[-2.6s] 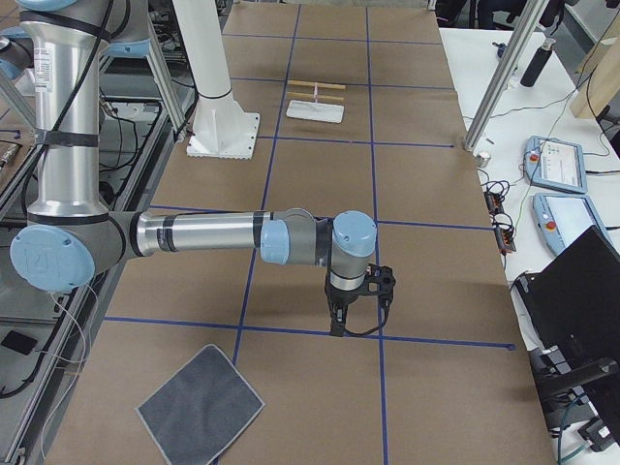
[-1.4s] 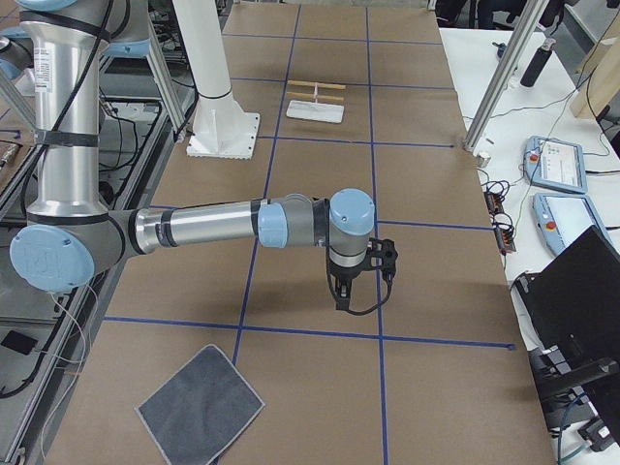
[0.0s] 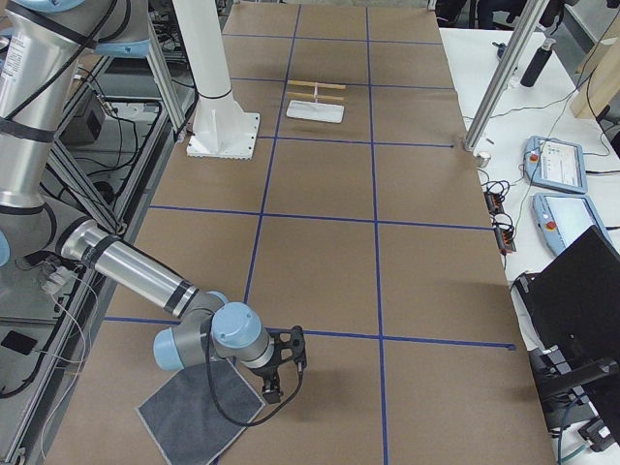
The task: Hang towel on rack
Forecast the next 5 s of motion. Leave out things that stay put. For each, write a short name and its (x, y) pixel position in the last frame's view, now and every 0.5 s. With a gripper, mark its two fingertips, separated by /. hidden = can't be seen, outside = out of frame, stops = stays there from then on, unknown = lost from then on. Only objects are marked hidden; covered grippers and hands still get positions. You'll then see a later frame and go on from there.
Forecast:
grey and blue towel: (201, 408) (201, 408) (201, 408) (201, 408) (201, 408) (201, 408) (201, 408) (201, 408) (209, 413) (234, 429) (259, 444)
robot's right gripper: (276, 359)/(279, 395) (241, 381)/(239, 415) (227, 403)/(225, 438) (218, 426)/(215, 463) (199, 428)/outside (196, 440)/outside (198, 448)/outside (197, 456)/outside (197, 461)/(197, 463) (204, 463)/(204, 463) (246, 460)/(246, 460)

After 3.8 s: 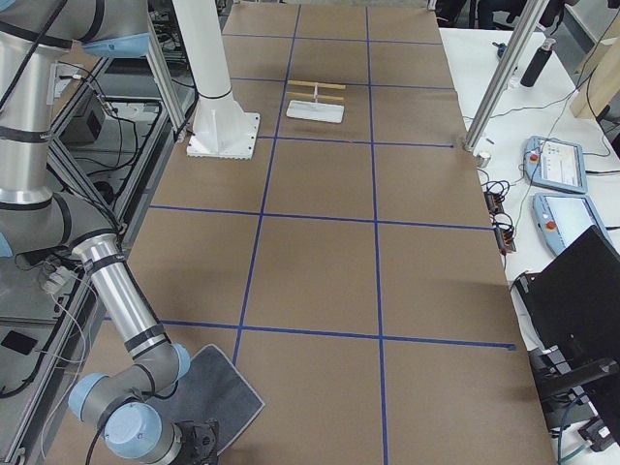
grey and blue towel: (201, 408) (226, 424) (251, 439) (277, 455) (325, 362) (374, 268) (391, 190) (378, 138) (365, 108) (353, 94) (350, 88)
robot's left gripper: outside outside outside outside outside outside outside (385, 10)/(381, 14) (372, 42)/(378, 41) (366, 65)/(378, 62) (366, 72)/(379, 67)
robot's right gripper: (197, 459)/outside (199, 463)/(199, 463) (229, 463)/(229, 463) (303, 434)/(303, 435) (384, 347)/(384, 347) (405, 242)/(405, 243) (399, 156)/(399, 156) (379, 104)/(379, 104) (368, 78)/(368, 78) (358, 63)/(358, 63) (355, 58)/(355, 58)

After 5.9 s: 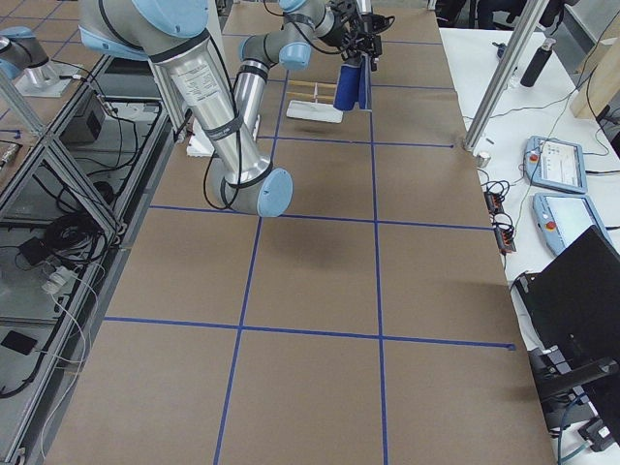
grey and blue towel: (353, 85) (353, 85) (356, 84) (363, 83) (370, 82) (357, 79) (340, 75) (332, 79) (328, 86) stops
robot's left gripper: (357, 78)/(373, 74) (358, 79)/(371, 75) (363, 79)/(366, 78) (365, 77)/(365, 77) (373, 70)/(373, 70) (361, 57)/(361, 57) (339, 59)/(339, 58) (330, 66)/(330, 66) (323, 77)/(323, 77) (323, 81)/(323, 81) (327, 78)/(325, 79)
robot's right gripper: (357, 55)/(357, 56) (359, 54)/(359, 55) (359, 53)/(359, 53) (357, 54)/(357, 55) (350, 60)/(354, 76) (361, 94)/(367, 114) (379, 140)/(390, 159) (392, 180)/(408, 200) (393, 190)/(410, 212) (391, 197)/(407, 218) (390, 201)/(406, 223)

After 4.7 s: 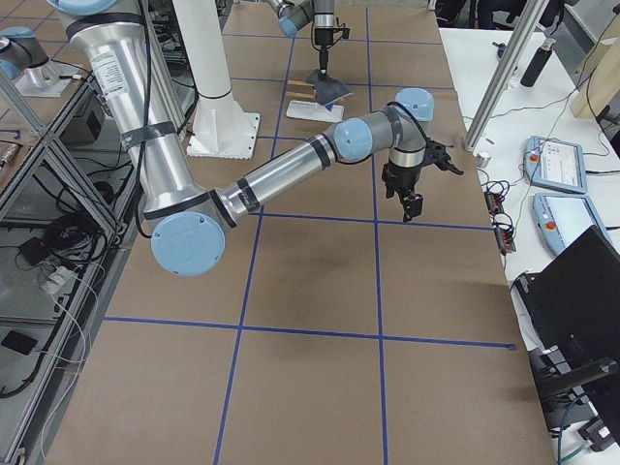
robot's left gripper: (324, 82)/(323, 82) (330, 75)/(329, 77) (351, 59)/(351, 61) (373, 28)/(368, 36) (375, 8)/(369, 17) outside/(364, 4) outside outside stops
robot's right gripper: (390, 198)/(406, 220) (390, 204)/(405, 227) (383, 226)/(394, 252) (350, 275)/(352, 307) (339, 289)/(339, 322) stops

